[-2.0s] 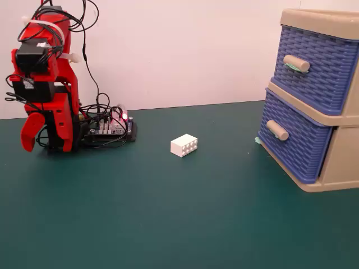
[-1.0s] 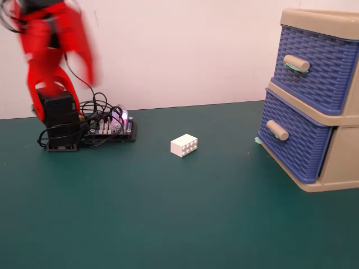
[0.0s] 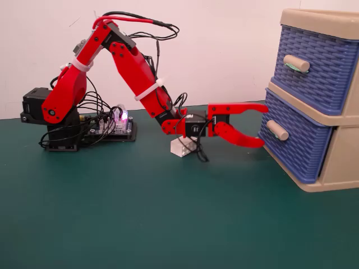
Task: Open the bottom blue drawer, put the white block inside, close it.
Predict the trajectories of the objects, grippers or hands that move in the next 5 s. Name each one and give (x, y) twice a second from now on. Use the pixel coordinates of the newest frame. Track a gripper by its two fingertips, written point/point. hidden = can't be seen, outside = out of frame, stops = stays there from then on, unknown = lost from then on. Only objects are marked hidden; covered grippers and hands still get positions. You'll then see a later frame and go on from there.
blue drawer with beige handle: (319, 133) (319, 133) (322, 133) (315, 134) (274, 137) (270, 137) stops
gripper: (275, 128)/(273, 104) (283, 125)/(280, 105) (295, 126)/(294, 116) (284, 130)/(284, 123) (228, 128)/(229, 120) (185, 91)/(198, 65) (182, 95)/(199, 85) (179, 103)/(175, 95) (196, 135)/(191, 126) (198, 150)/(193, 140) (193, 157)/(191, 148)

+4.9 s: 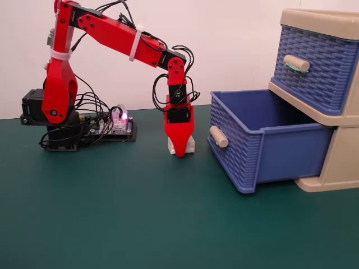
white block: (181, 145) (174, 142) (185, 35) (241, 55) hidden hidden hidden hidden hidden hidden hidden
blue drawer with beige handle: (270, 137) (270, 137) (270, 137) (270, 137) (270, 137) (271, 137) (273, 135) (313, 134) (323, 133) stops
gripper: (194, 158)/(192, 148) (185, 152)/(186, 146) (200, 39)/(204, 32) (255, 59)/(263, 48) (256, 83)/(271, 66) (191, 72)/(210, 58) (211, 129)/(230, 119) (297, 144)/(310, 125) (270, 62)/(286, 39) (54, 99)/(92, 94) (38, 162)/(63, 160)

